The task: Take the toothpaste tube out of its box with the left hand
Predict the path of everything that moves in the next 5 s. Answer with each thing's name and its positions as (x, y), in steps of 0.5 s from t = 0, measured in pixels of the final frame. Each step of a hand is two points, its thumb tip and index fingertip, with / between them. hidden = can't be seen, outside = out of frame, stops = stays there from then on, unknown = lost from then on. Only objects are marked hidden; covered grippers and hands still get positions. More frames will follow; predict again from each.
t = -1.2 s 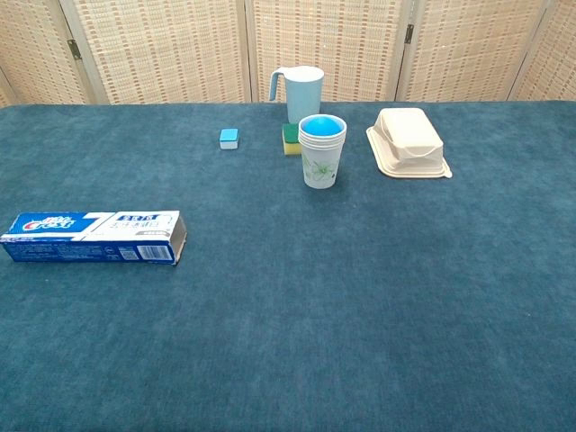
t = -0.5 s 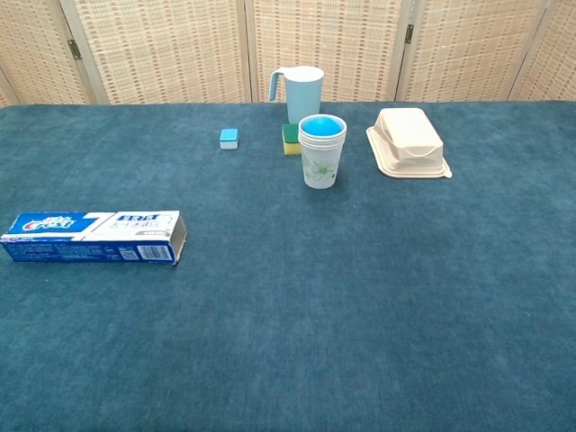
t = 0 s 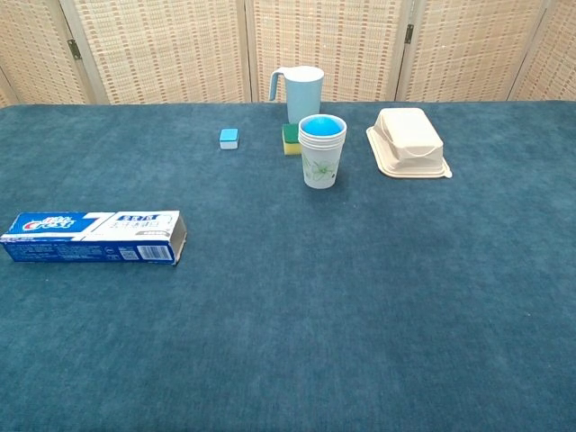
blue and white toothpaste box: (95, 238) (95, 238) (95, 238) (95, 238) (99, 232) (94, 208) (82, 179) (90, 149) (108, 112) (121, 66) (134, 20)
blue and white toothpaste tube: hidden hidden hidden hidden hidden hidden hidden hidden (119, 142) (134, 133) (156, 130)
left robot hand: outside (0, 247)/(32, 189) (18, 255)/(48, 202) (31, 256)/(54, 212) (33, 245)/(50, 203) (25, 201)/(55, 163) (18, 153)/(59, 119) (36, 106)/(85, 78) (72, 65)/(125, 40) outside outside

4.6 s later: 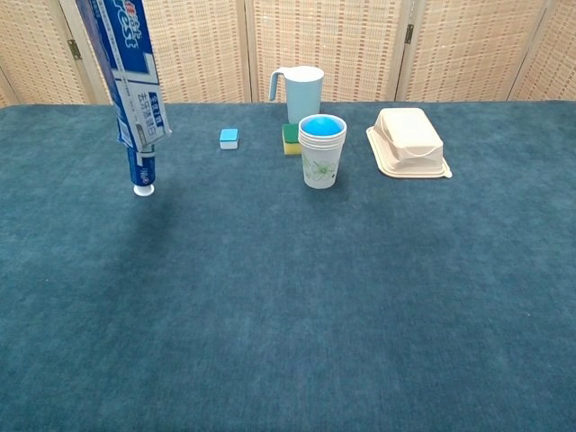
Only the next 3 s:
blue and white toothpaste box: (123, 57) (137, 11) (123, 0) (144, 61) (129, 114) (114, 200) (121, 198)
blue and white toothpaste tube: (138, 131) (161, 130) (213, 201) stops
left robot hand: outside outside outside outside (66, 65)/(121, 0) (40, 121)/(105, 37) outside

